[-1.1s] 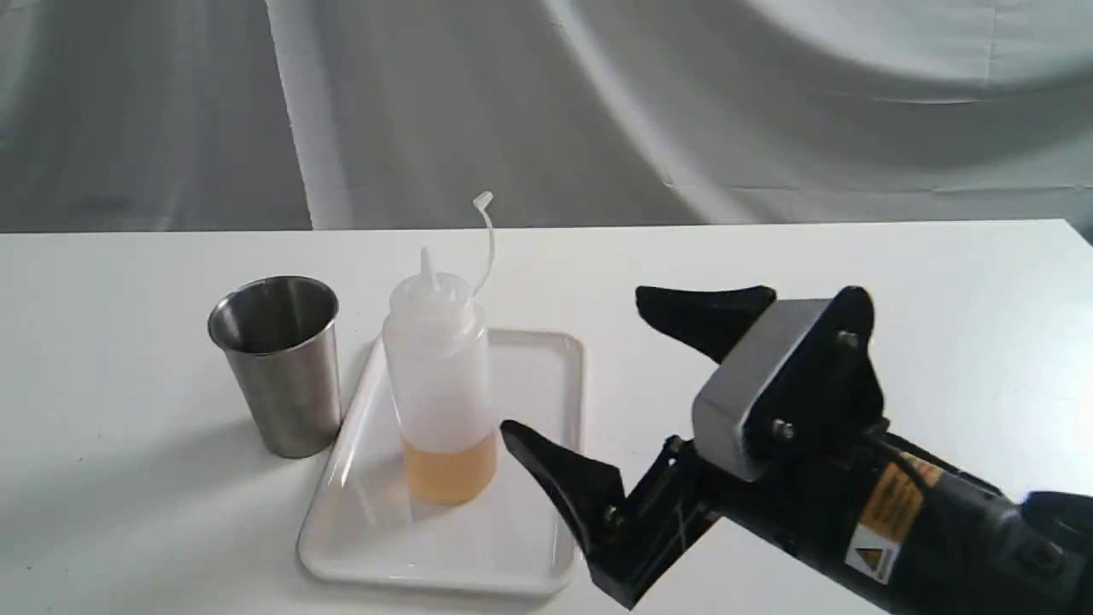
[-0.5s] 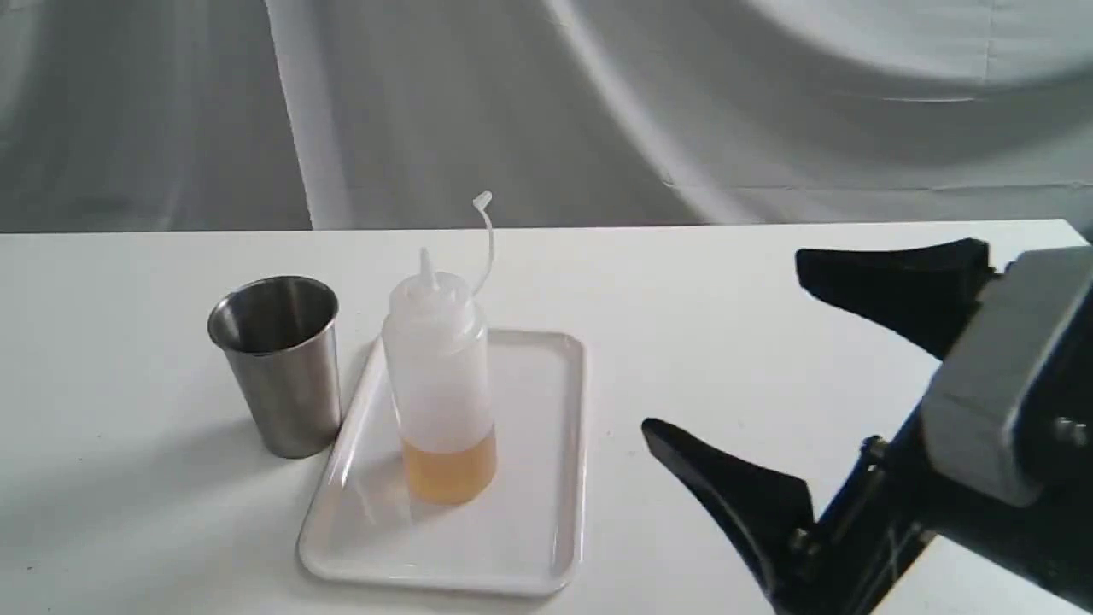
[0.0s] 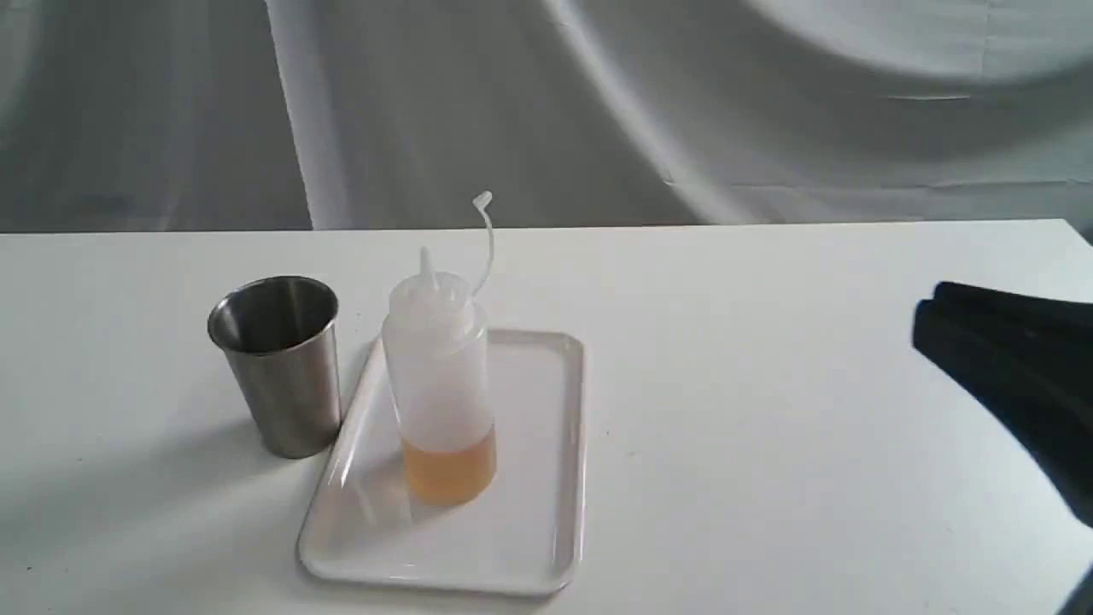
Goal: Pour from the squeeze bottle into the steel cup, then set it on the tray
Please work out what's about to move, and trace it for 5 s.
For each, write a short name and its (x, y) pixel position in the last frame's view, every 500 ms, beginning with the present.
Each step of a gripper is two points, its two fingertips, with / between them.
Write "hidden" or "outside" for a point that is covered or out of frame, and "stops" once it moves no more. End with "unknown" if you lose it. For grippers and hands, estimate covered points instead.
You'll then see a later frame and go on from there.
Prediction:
robot's right gripper: (913, 316)/(923, 307) outside outside (1085, 602)/(1085, 602) outside outside outside outside outside outside outside

